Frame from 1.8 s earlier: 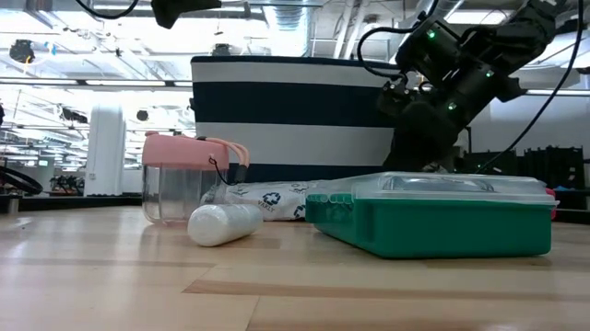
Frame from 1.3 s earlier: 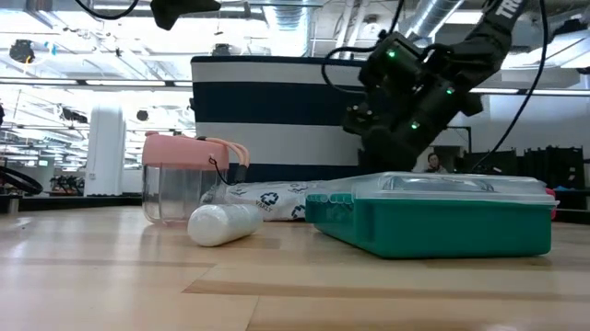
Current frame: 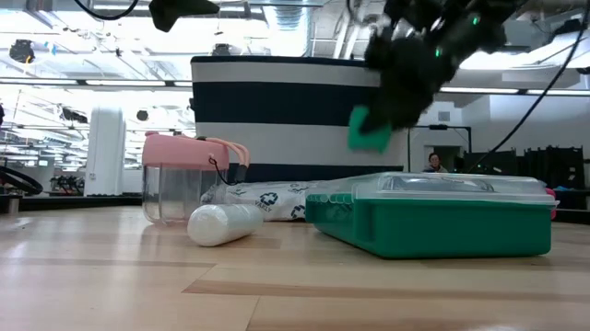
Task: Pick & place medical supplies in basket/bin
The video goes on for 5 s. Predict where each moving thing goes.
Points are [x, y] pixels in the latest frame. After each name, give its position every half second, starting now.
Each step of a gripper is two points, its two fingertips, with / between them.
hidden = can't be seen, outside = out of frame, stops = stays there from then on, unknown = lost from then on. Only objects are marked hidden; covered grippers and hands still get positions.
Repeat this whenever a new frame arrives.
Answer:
small green box: [370, 130] hidden hidden [270, 38] hidden hidden hidden hidden hidden hidden hidden
robot's left gripper: [218, 8]/outside [219, 9]/outside [218, 9]/outside [217, 3]/outside [210, 7]/outside outside outside [203, 20]/outside [202, 26]/outside stops
robot's right gripper: [360, 131]/[361, 139] outside/[332, 3] outside outside/[280, 5] [247, 75]/[254, 81] [240, 117]/[247, 121] [235, 133]/[243, 137] [239, 136]/[247, 139] [245, 140]/[253, 143] [241, 138]/[251, 141] [254, 89]/[263, 95]

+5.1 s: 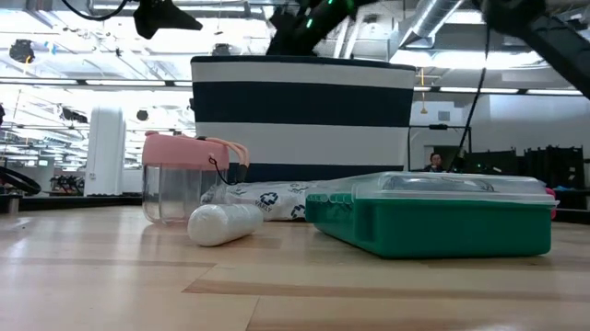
robot's left gripper: [202, 26]/outside [202, 26]/outside [201, 27]/outside [201, 25]/outside [198, 26]/outside [227, 16]/outside outside outside [254, 19]/outside [274, 49]/outside [293, 60]/[294, 13]
robot's right gripper: [259, 67]/[269, 75] outside/[335, 1] outside outside/[400, 8] [420, 34]/[439, 77] [460, 45]/[475, 83] [472, 56]/[481, 105] [482, 83]/[487, 131] [549, 137]/[539, 178] [535, 131]/[530, 182] [521, 155]/[521, 201]

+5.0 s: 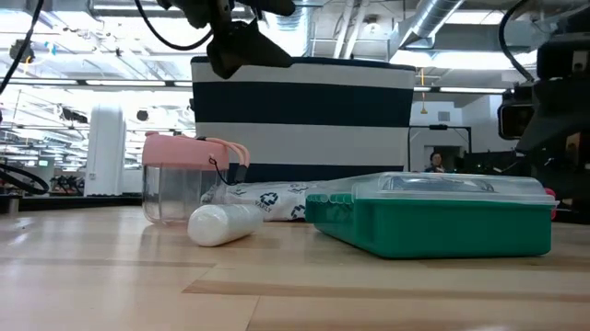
robot's left gripper: [293, 60]/[294, 13] [285, 70]/[284, 27] [274, 49]/[269, 32] [269, 36]/[269, 36] [295, 88]/[295, 88] [280, 127]/[280, 127] [294, 162]/[294, 162] [286, 186]/[286, 186] stops
robot's right gripper: [521, 155]/[521, 201] [496, 169]/[502, 216] [493, 160]/[498, 211] [489, 162]/[496, 212] [495, 168]/[508, 220] [493, 183]/[511, 232] [496, 187]/[516, 236] [484, 186]/[504, 234] [467, 181]/[484, 227] [460, 169]/[477, 221] [458, 173]/[475, 226]

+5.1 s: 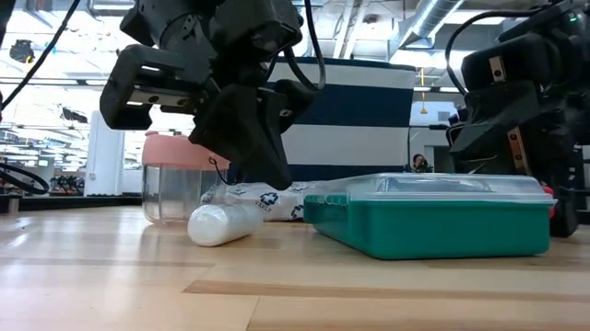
green first aid case with clear lid: [428, 215] [424, 213] [421, 211] [416, 212] [411, 216] [413, 216] [414, 216] [416, 216] [417, 217] [416, 217] [409, 212]
robot's left gripper: [287, 186]/[287, 186] [287, 186]/[287, 186] [287, 186]/[287, 186] [287, 186]/[287, 186] [285, 186]/[285, 186] [270, 180]/[270, 180] [306, 238]/[306, 238] [301, 243]/[301, 243] [296, 244]/[296, 244] [301, 243]/[301, 243] [296, 244]/[296, 244]
robot's right gripper: [458, 173]/[474, 226] [457, 175]/[467, 214] [460, 184]/[464, 202] [462, 192]/[462, 195] [465, 181]/[473, 211] [456, 177]/[467, 219] [460, 179]/[470, 217] [450, 178]/[460, 223] [449, 184]/[462, 231] [451, 180]/[464, 234] [429, 172]/[431, 205]

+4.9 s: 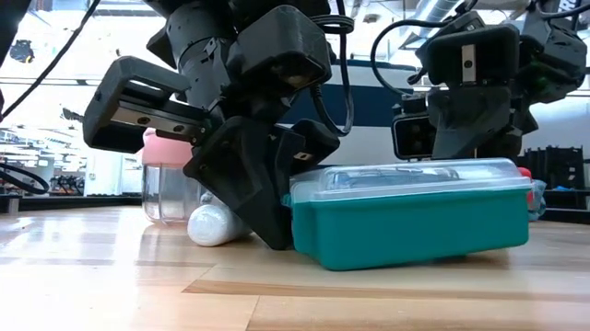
green first aid case with clear lid: [410, 213] [403, 209] [404, 207] [408, 200] [416, 179] [423, 148] [429, 116] [400, 66] [363, 11] [345, 2] [329, 10]
robot's left gripper: [298, 244]/[298, 244] [292, 245]/[292, 245] [293, 246]/[293, 246] [291, 247]/[291, 247] [318, 232]/[318, 232] [343, 194]/[343, 194] [339, 144]/[339, 144] [323, 75]/[323, 75] [318, 5]/[318, 5] [318, 2]/[318, 2] [307, 1]/[307, 1]
robot's right gripper: [427, 171]/[430, 212] [428, 171]/[429, 192] [431, 167]/[432, 186] [438, 164]/[439, 183] [450, 127]/[450, 143] [462, 103]/[461, 117] [455, 69]/[454, 83] [430, 9]/[429, 23] outside outside outside

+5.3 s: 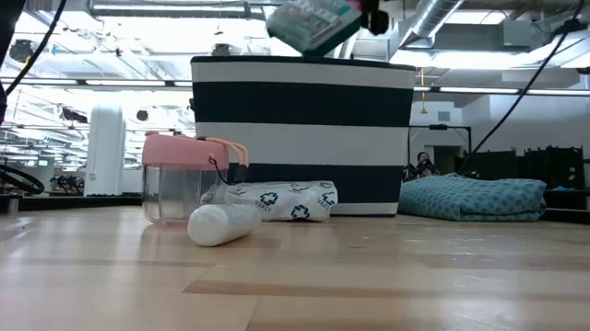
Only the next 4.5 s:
green first aid case with clear lid: [315, 20] [304, 63] hidden hidden hidden hidden hidden hidden hidden hidden
robot's right gripper: outside/[334, 4] [305, 56]/[306, 60] [290, 103]/[291, 107] [292, 117]/[293, 121] [292, 103]/[300, 120] [309, 32]/[314, 54] outside outside outside [241, 13]/[280, 60]

